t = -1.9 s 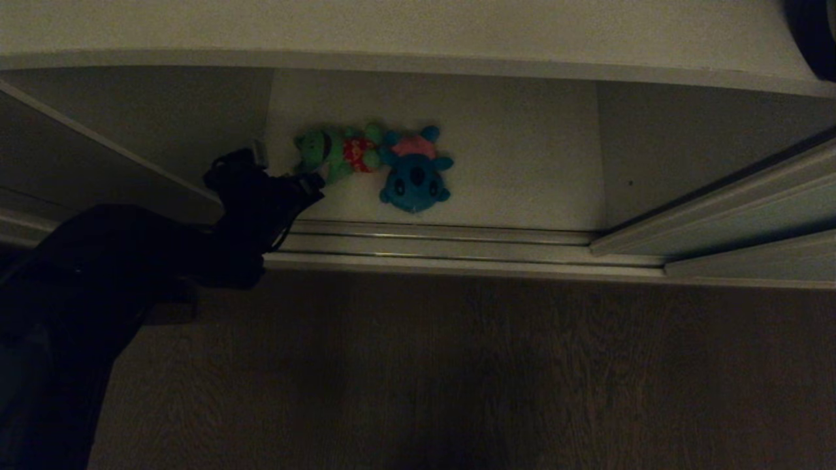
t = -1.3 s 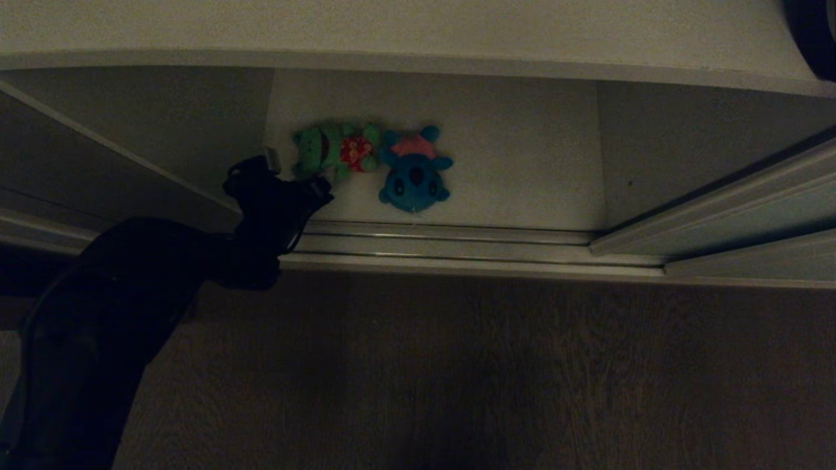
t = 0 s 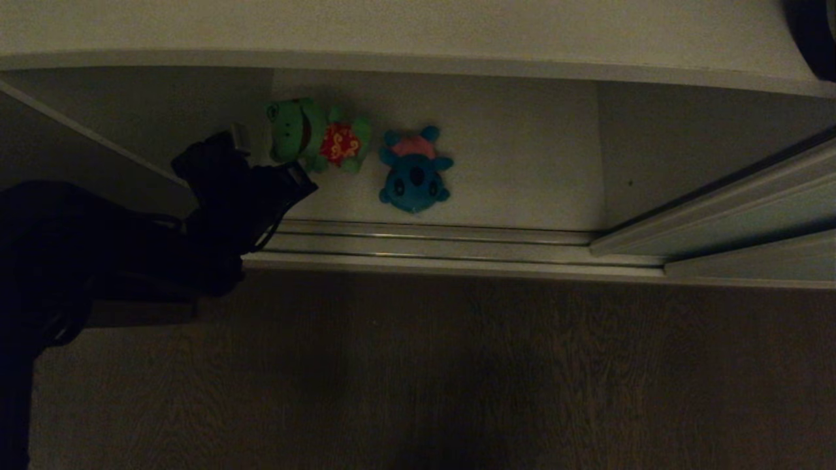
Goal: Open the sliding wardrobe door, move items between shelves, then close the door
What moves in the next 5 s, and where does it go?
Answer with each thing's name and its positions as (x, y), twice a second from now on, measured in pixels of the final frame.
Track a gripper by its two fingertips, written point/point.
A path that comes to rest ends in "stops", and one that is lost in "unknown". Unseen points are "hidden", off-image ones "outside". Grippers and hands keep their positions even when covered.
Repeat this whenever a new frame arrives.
green frog plush toy: (317, 136) (303, 190) (265, 289) (153, 385) (91, 430) (91, 442) (97, 444) stops
blue and pink plush toy: (415, 171) (415, 171) (415, 171) (415, 171) (415, 171) (415, 171) (415, 171) (415, 171) (415, 177) (416, 196) (417, 220)
robot's left gripper: (297, 164)/(297, 164) (279, 203)/(280, 203) (220, 310)/(221, 310) (93, 426)/(95, 426) outside outside outside stops

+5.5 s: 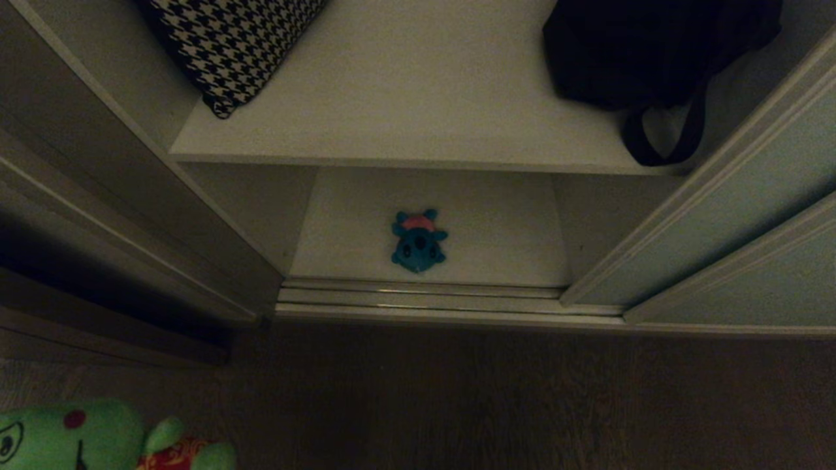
green frog plush toy: (98, 443) (99, 443) (99, 443) (99, 443) (99, 443) (77, 410) (52, 373) (175, 74) (355, 104) (377, 125) (377, 119)
blue and pink plush toy: (418, 242) (419, 254) (419, 265) (419, 275) (420, 305) stops
robot's left gripper: outside outside outside outside outside outside outside (102, 72)/(103, 72) (312, 123)/(313, 123) (348, 152)/(349, 152) (328, 136)/(348, 134)

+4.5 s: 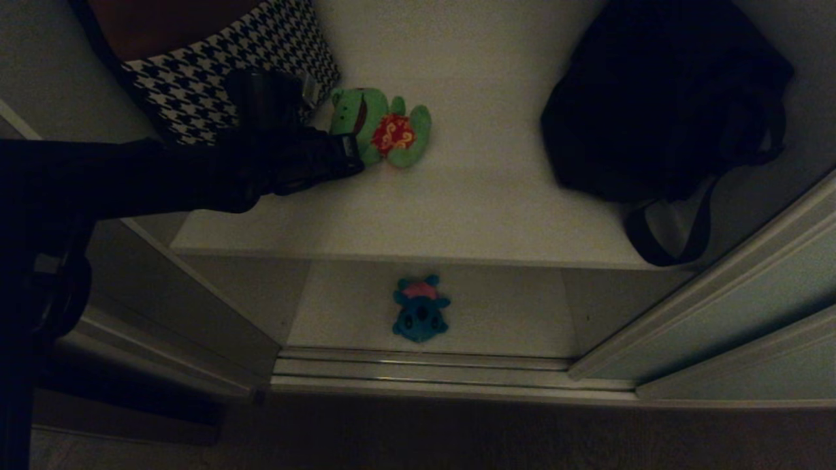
green frog plush toy: (379, 127) (376, 118) (376, 117) (376, 117) (376, 117) (376, 117) (376, 117) (378, 110) (381, 95) (381, 73) (380, 52)
blue and pink plush toy: (421, 309) (421, 309) (421, 309) (421, 309) (421, 309) (421, 309) (421, 309) (421, 300) (421, 281) (419, 263) (419, 249)
robot's left gripper: (349, 152)/(350, 152) (326, 135)/(348, 132) (298, 118)/(344, 112) (236, 103)/(258, 102) (27, 302)/(29, 302) outside stops

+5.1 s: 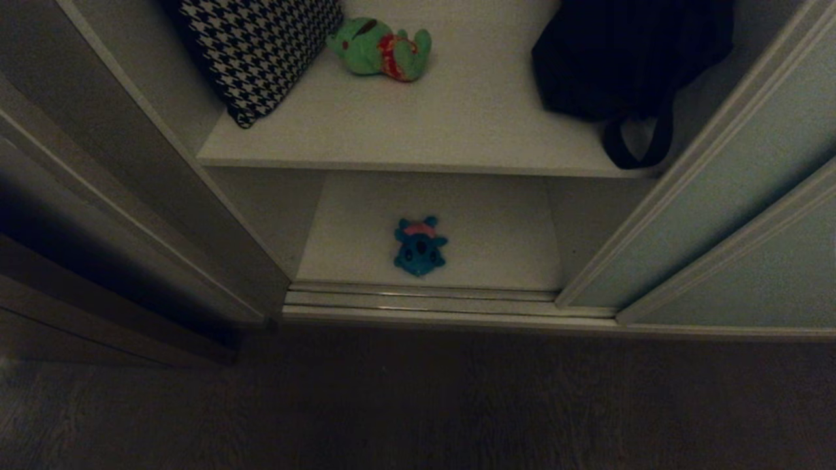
green frog plush toy: (380, 50) (375, 14) hidden hidden hidden hidden hidden hidden hidden hidden hidden
blue and pink plush toy: (419, 247) (419, 224) (418, 201) (417, 176) (415, 151) stops
robot's left gripper: outside outside outside outside outside outside (102, 404)/(103, 404) (249, 315)/(250, 315) (345, 229)/(349, 227) (369, 198)/(397, 184) (370, 168)/(406, 146)

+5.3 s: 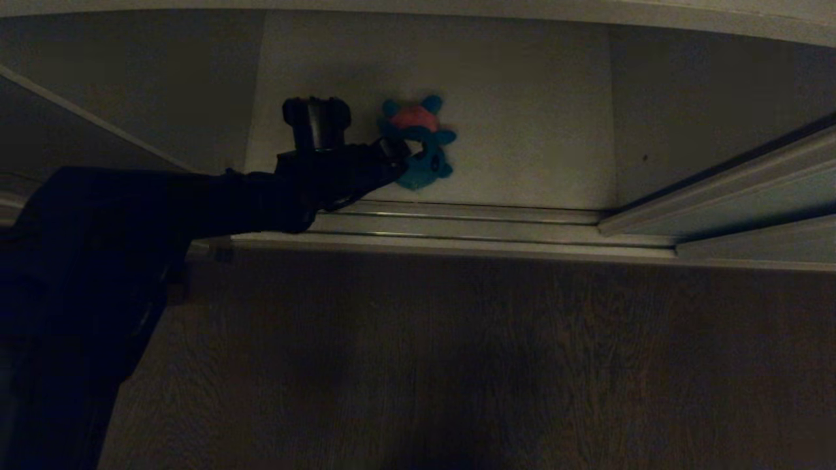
blue and pink plush toy: (415, 145) (410, 149) (405, 154) (389, 162) (237, 226) (112, 297) (99, 399) (93, 433) stops
robot's left gripper: (379, 171)/(417, 148) (392, 172)/(423, 157) (402, 163)/(404, 163) (380, 180)/(383, 180) (280, 227)/(283, 227) (4, 377)/(8, 377) outside outside stops

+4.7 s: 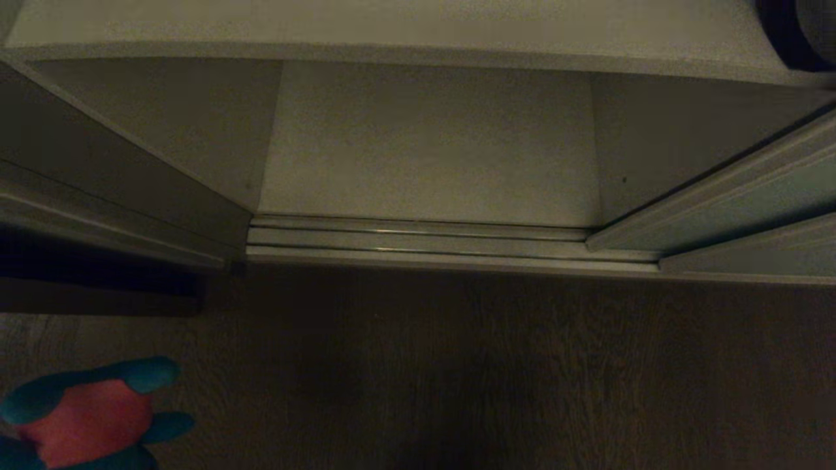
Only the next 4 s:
green frog plush toy: hidden hidden (376, 5) (379, 38) (385, 84) (387, 91) (386, 104) (385, 110) (385, 113)
blue and pink plush toy: (91, 428) (90, 428) (90, 428) (90, 428) (90, 428) (89, 429) (90, 429) (70, 401) (43, 365)

